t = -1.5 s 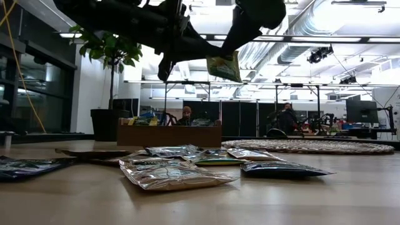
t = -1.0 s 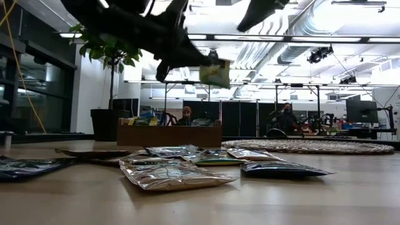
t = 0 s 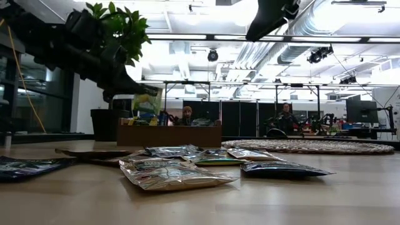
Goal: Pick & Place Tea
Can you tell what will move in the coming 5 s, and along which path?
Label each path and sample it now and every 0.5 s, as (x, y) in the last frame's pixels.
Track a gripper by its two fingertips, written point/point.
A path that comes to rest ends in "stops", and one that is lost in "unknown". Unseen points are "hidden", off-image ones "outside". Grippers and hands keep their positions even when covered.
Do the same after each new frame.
green and yellow tea packet: (147, 100) (144, 110) (141, 120) (141, 124) (142, 128) stops
green and yellow tea packet: (216, 160) (216, 160) (216, 160) (216, 160) (216, 160) (216, 160) (216, 160) (216, 160) (216, 160) (215, 155) (215, 150)
robot's left gripper: (144, 80)/(144, 80) (139, 88)/(139, 88) (139, 101)/(139, 101) (139, 104)/(140, 100) (140, 95)/(141, 89) (146, 76)/(146, 76) (138, 67)/(138, 67) (153, 48)/(153, 47) (186, 68)/(186, 67) (184, 79)/(184, 79) (183, 78)/(183, 78)
robot's right gripper: (247, 41)/(252, 43) (242, 39)/(248, 41) (241, 42)/(247, 45) (241, 42)/(247, 45) (242, 43)/(246, 47) (232, 71)/(234, 76) (231, 76)/(230, 82) (239, 103)/(239, 103) (234, 129)/(234, 129) (229, 152)/(229, 152) (236, 179)/(236, 179)

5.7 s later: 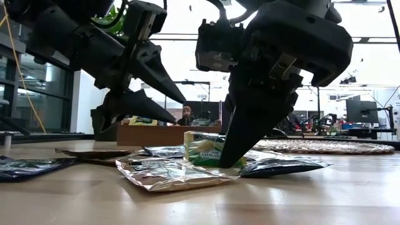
green and yellow tea packet: (212, 150) (211, 150) (218, 148) (220, 148) (219, 139) (182, 111) (151, 105) (146, 109) (144, 114) (143, 121) (142, 124)
gold foil tea packet: (174, 175) (173, 175) (177, 176) (179, 178) (184, 182) stops
copper foil tea packet: (258, 155) (258, 155) (266, 156) stops
brown foil tea packet: (95, 154) (99, 153) (110, 153) stops
robot's left gripper: (175, 99)/(185, 79) (195, 131)/(213, 106) (214, 120)/(228, 100) (220, 112)/(220, 111) (218, 110)/(218, 110) (185, 78)/(185, 78) (155, 79)/(155, 79) (148, 85)/(148, 85) (148, 89)/(148, 89) (143, 100)/(143, 100) (144, 101)/(144, 101)
robot's right gripper: (234, 181)/(234, 181) (232, 180)/(232, 180) (233, 180)/(233, 180) (233, 171)/(233, 171) (241, 69)/(241, 69) (262, 55)/(262, 55) (257, 62)/(257, 62) (240, 57)/(240, 58) (233, 55)/(233, 55) stops

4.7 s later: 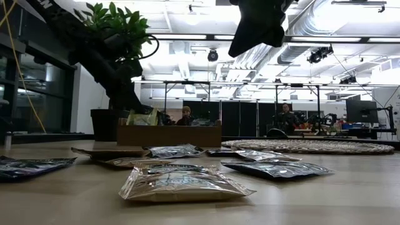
robot's left gripper: (143, 101)/(143, 101) (144, 101)/(144, 100) (144, 102)/(144, 99) (141, 105)/(142, 102) (148, 94)/(151, 90) (157, 86)/(158, 78) (149, 82)/(152, 73) (162, 99)/(162, 99) (157, 121)/(157, 121) (155, 143)/(155, 143) (154, 145)/(154, 145)
robot's right gripper: (231, 55)/(231, 55) (230, 56)/(230, 56) (230, 56)/(231, 56) (230, 56)/(231, 56) (234, 58)/(234, 59) (235, 74)/(235, 74) (222, 87)/(222, 88) (216, 98)/(218, 101) (207, 97)/(213, 105) (203, 127)/(210, 133) (197, 129)/(204, 136)

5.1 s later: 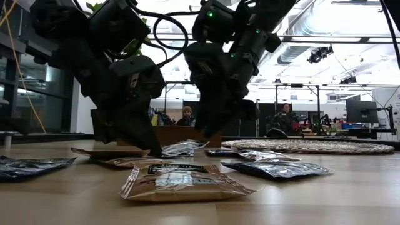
dark foil tea packet: (179, 149) (179, 149) (179, 149) (179, 148) (179, 148) (179, 147) (191, 125) (202, 102) (213, 78) (209, 91) (205, 105)
dark foil tea packet: (226, 153) (226, 153) (219, 153) stops
dark foil tea packet: (277, 169) (277, 169) (282, 169) (283, 170) stops
copper foil tea packet: (266, 156) (266, 156) (269, 155) (273, 156) (276, 157) (279, 158) stops
robot's left gripper: (154, 145)/(154, 145) (154, 146)/(154, 146) (154, 146)/(154, 146) (154, 146)/(154, 146) (152, 145)/(152, 144) (149, 111)/(149, 111) (142, 115)/(142, 115) (140, 117)/(140, 117) (137, 99)/(137, 99) (138, 85)/(138, 85) (137, 86)/(137, 86)
robot's right gripper: (197, 129)/(204, 136) (194, 131)/(208, 145) (182, 136)/(198, 153) (192, 145)/(197, 150) (195, 146)/(196, 146) (200, 146)/(200, 146) (222, 78)/(222, 78) (244, 59)/(244, 59) (221, 73)/(221, 73) (209, 99)/(209, 99) (210, 102)/(210, 102)

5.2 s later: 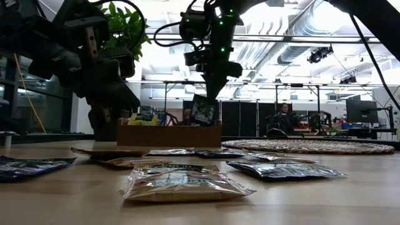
dark foil tea packet: (204, 110) (201, 127) stops
robot's left gripper: (137, 86)/(137, 86) (137, 86)/(137, 85) (138, 86)/(138, 86) (138, 86)/(138, 86) (139, 86)/(139, 86) (140, 85)/(140, 85) (172, 82)/(172, 82) (196, 90)/(196, 90) (197, 89)/(197, 89) (214, 107)/(214, 107) (214, 107)/(214, 107)
robot's right gripper: (210, 102)/(210, 102) (210, 103)/(209, 102) (215, 103)/(214, 102) (208, 98)/(208, 99) (220, 92)/(219, 95) (241, 100)/(239, 103) (243, 81)/(243, 81) (238, 100)/(238, 101) (226, 125)/(226, 125) (231, 143)/(231, 143) (232, 145)/(232, 145)

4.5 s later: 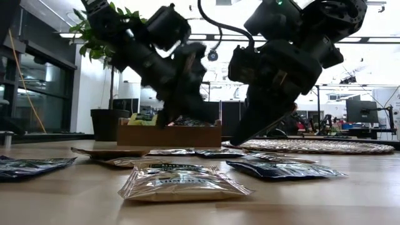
dark foil tea packet: (219, 154) (219, 154) (214, 151) (213, 151) (213, 151) (215, 151) (217, 150) (225, 143) (225, 126) (234, 114) (239, 105)
copper foil tea packet: (279, 158) (279, 158) (274, 157) (273, 156) (272, 156) (272, 156) (276, 157) (289, 158) stops
shiny foil tea packet: (171, 153) (171, 153) (166, 148) (161, 151) (157, 153) stops
robot's left gripper: (214, 107)/(214, 107) (214, 107)/(214, 107) (209, 112)/(209, 112) (193, 127)/(201, 117) (197, 139)/(208, 121) (198, 136)/(203, 128) (202, 133)/(202, 132) (218, 116)/(218, 116) (218, 95)/(218, 95) (225, 91)/(225, 91) (239, 70)/(239, 70)
robot's right gripper: (231, 143)/(231, 143) (232, 145)/(232, 145) (237, 172)/(237, 172) (240, 174)/(240, 174) (239, 174)/(239, 174) (239, 174)/(239, 174) (237, 159)/(237, 159) (243, 105)/(243, 105) (251, 82)/(250, 86) (248, 82)/(248, 93) (250, 88)/(249, 98)

